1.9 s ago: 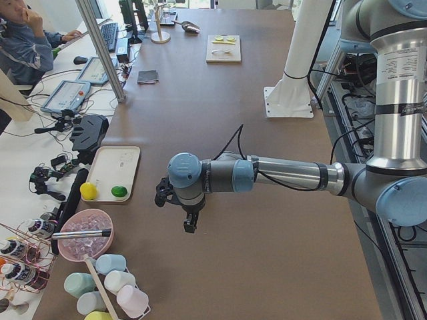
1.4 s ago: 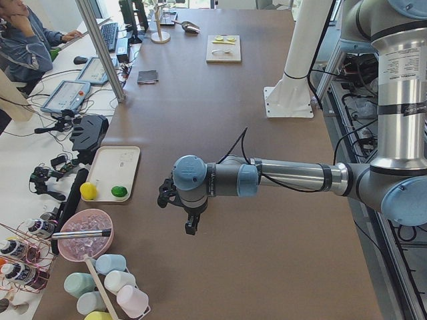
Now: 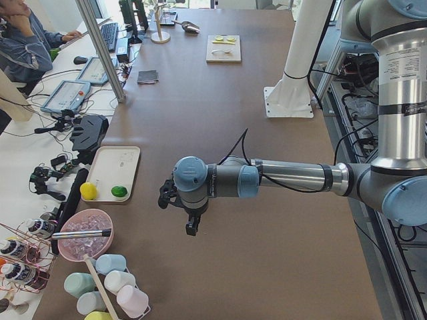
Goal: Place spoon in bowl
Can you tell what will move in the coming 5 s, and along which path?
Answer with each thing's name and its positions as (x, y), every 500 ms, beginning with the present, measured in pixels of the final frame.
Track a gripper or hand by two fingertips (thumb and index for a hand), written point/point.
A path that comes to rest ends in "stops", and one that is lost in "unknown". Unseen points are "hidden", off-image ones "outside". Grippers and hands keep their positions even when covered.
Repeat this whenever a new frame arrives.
light green bowl: hidden hidden hidden hidden hidden (194, 177) (194, 177) (194, 177) (194, 177) (194, 177) (192, 160)
robot's left gripper: (195, 230)/(202, 206) (195, 230)/(202, 206) (194, 229)/(201, 205) (185, 224)/(194, 200) (181, 211)/(187, 189) (181, 195)/(187, 176) (182, 193)/(189, 176) (183, 194)/(189, 178) (185, 193)/(191, 181) (188, 191)/(191, 184) (189, 188)/(191, 185)
robot's right gripper: (216, 6)/(214, 1) (216, 6)/(214, 1) (216, 6)/(214, 2) (216, 7)/(213, 3) (214, 11)/(211, 7) (214, 15)/(209, 11) (213, 17)/(209, 13) stops

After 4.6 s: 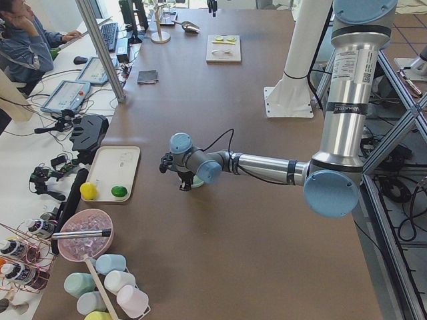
light green bowl: (194, 177) (192, 158) (190, 138) (188, 118) (200, 102) (208, 92) stops
robot's left gripper: (189, 190)/(191, 184) (190, 187)/(190, 186) (186, 162)/(187, 162) (190, 127)/(190, 127) (202, 108)/(202, 108) (208, 101)/(208, 101) (210, 99)/(210, 98) (211, 99)/(211, 98) (211, 99)/(211, 98) (211, 101)/(211, 94) (206, 100)/(206, 93)
robot's right gripper: (214, 18)/(210, 14) (214, 18)/(210, 14) (213, 18)/(210, 16) (213, 29)/(211, 25) (218, 44)/(216, 40) (219, 49)/(218, 44) (219, 51)/(217, 46) (217, 52)/(216, 47) (218, 53)/(217, 49) stops

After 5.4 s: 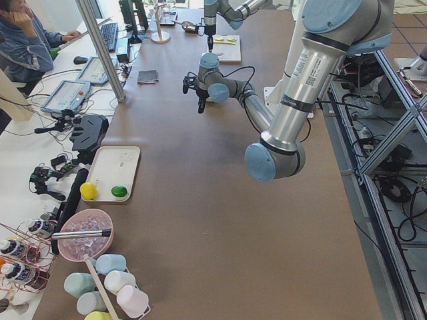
white spoon: (214, 54) hidden hidden hidden (206, 91) stops
hand on the left: (14, 17)/(16, 12) (15, 16)/(19, 8) (16, 15)/(21, 4) (19, 16)/(23, 8) (23, 17)/(24, 11) (37, 39)/(39, 40) (48, 54)/(51, 59) (50, 58)/(54, 62) (49, 65)/(51, 67) outside outside
hand on the right: (75, 37)/(82, 34) (75, 37)/(82, 34) (75, 37)/(82, 34) (75, 37)/(82, 34) (75, 37)/(82, 34) (75, 37)/(82, 34) (75, 37)/(82, 34) (73, 35)/(80, 33) (70, 29)/(76, 31) stops
robot's left gripper: (200, 112)/(201, 105) (189, 134)/(192, 126) (185, 139)/(189, 131) (185, 140)/(188, 131) (183, 146)/(187, 136) (175, 175)/(181, 164) (169, 202)/(178, 189) (180, 221)/(190, 199) (184, 224)/(191, 202) (187, 224)/(192, 201) (192, 230)/(196, 206)
robot's right gripper: (210, 55)/(210, 54) (200, 68)/(200, 67) (194, 81)/(195, 80) (194, 80)/(198, 77) (194, 65)/(198, 61) (195, 40)/(195, 36) (200, 18)/(198, 13) (204, 11)/(201, 6) stops

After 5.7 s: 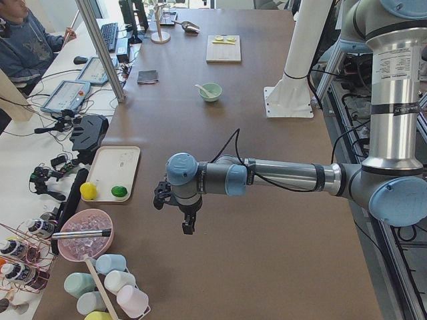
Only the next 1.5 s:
robot's left gripper: (191, 230)/(196, 207) (191, 229)/(196, 206) (189, 227)/(195, 204) (182, 218)/(189, 196)

